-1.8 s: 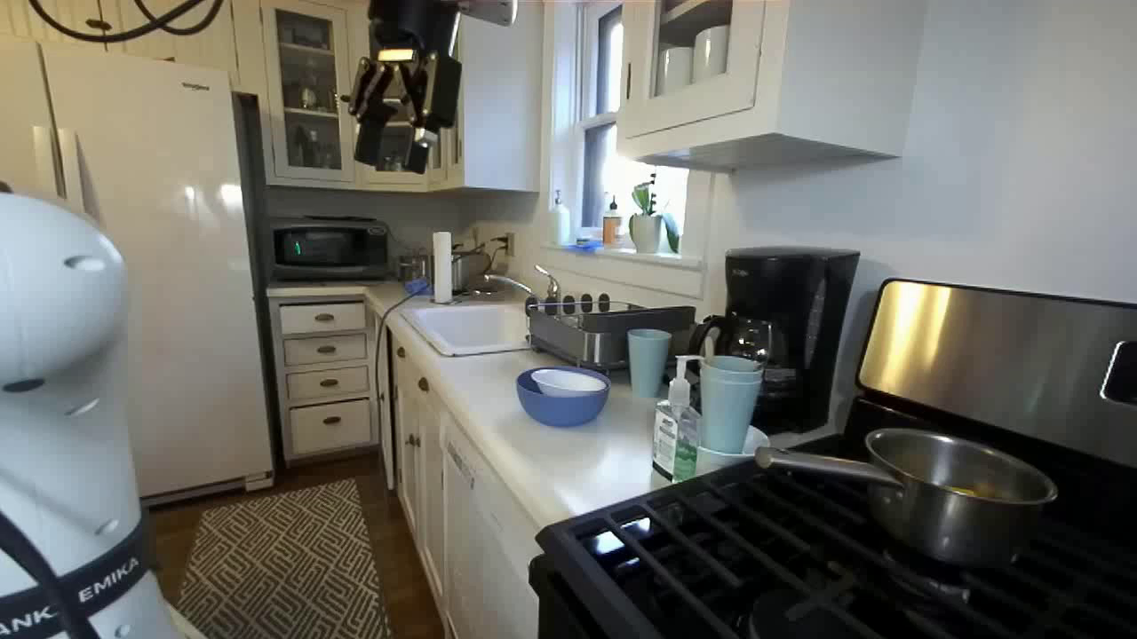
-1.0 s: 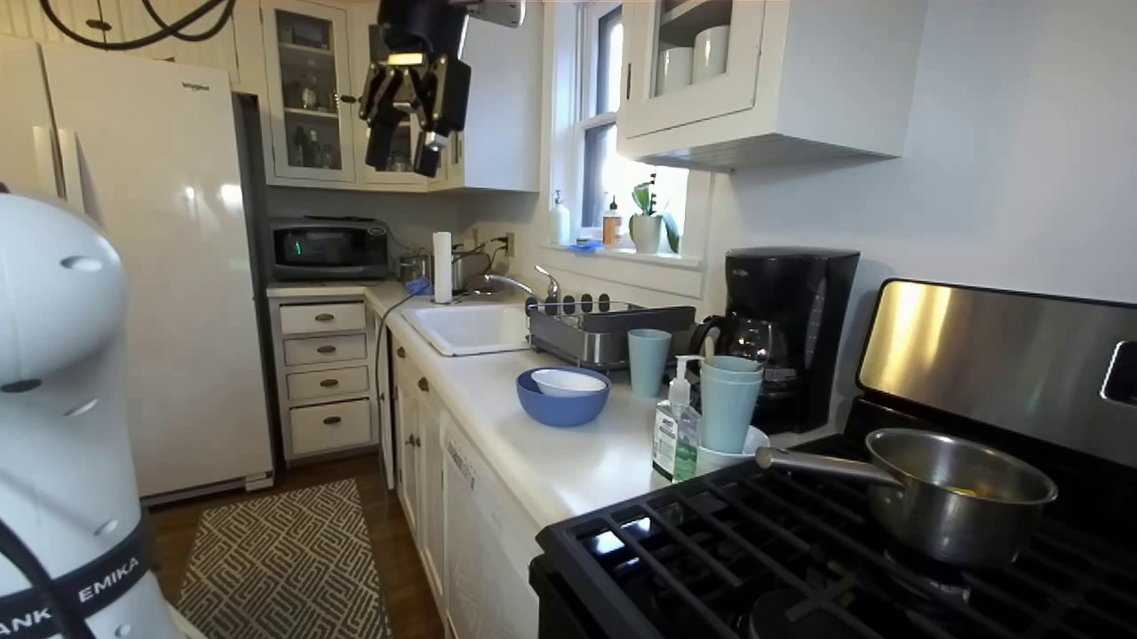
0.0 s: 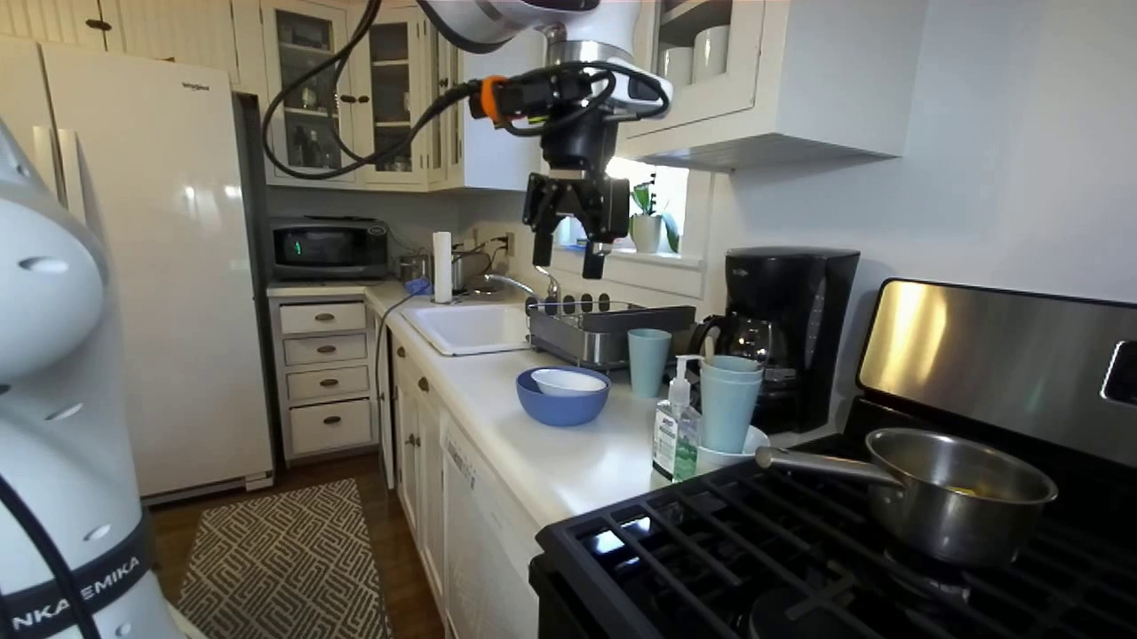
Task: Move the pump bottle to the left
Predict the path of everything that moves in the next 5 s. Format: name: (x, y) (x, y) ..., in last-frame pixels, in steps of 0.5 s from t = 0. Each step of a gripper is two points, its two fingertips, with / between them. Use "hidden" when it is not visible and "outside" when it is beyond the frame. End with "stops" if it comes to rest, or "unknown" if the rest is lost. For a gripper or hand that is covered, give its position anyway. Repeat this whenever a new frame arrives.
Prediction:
clear pump bottle with green liquid: (675, 431) (675, 431) (675, 431) (675, 431) (675, 431) (675, 431) (675, 431) (675, 431) (670, 424) (651, 398) (631, 372)
gripper: (592, 278)/(545, 267) (631, 298)/(584, 289) (635, 300)/(588, 290) (666, 330)/(623, 316) (683, 362)/(646, 346) (697, 381)/(662, 361) (704, 399)/(671, 378) (694, 402)/(676, 390) (689, 395)/(678, 388) (659, 345)/(643, 342) (629, 318)/(611, 319)

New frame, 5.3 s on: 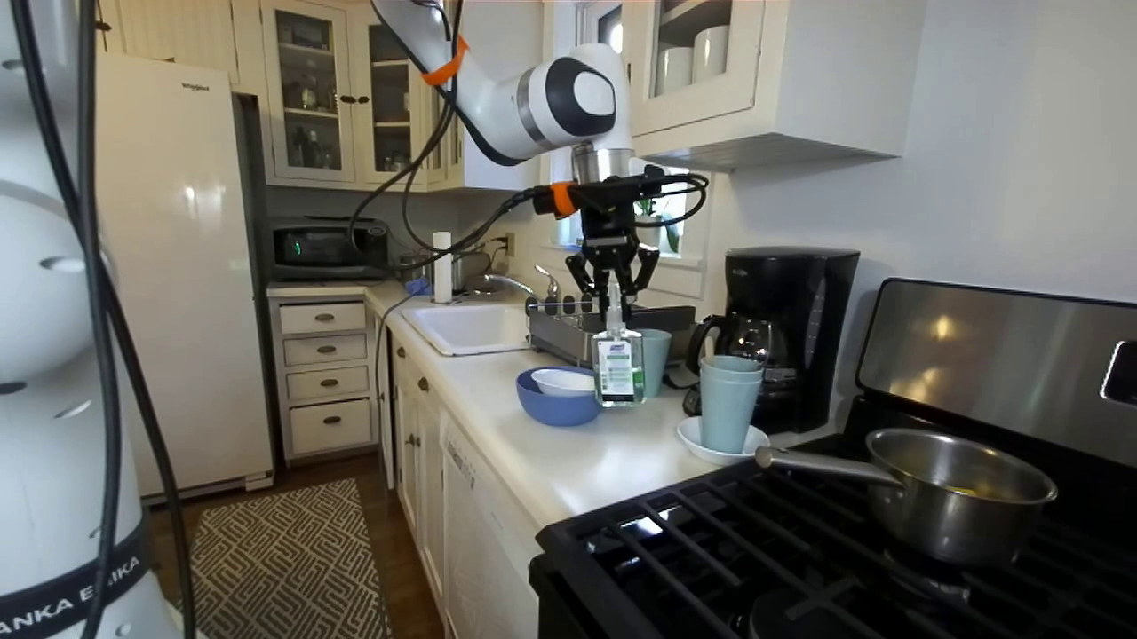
clear pump bottle with green liquid: (618, 355) (613, 365) (608, 376) (604, 385) (598, 389) stops
gripper: (627, 320)/(609, 321) (627, 325)/(609, 327) (615, 341)/(597, 342) (614, 354)/(597, 355) (608, 357)/(592, 359) (602, 360)/(587, 362) (602, 363)/(587, 365) (606, 362)/(584, 365) (615, 350)/(571, 356) (622, 343)/(572, 345) (621, 302)/(565, 298)

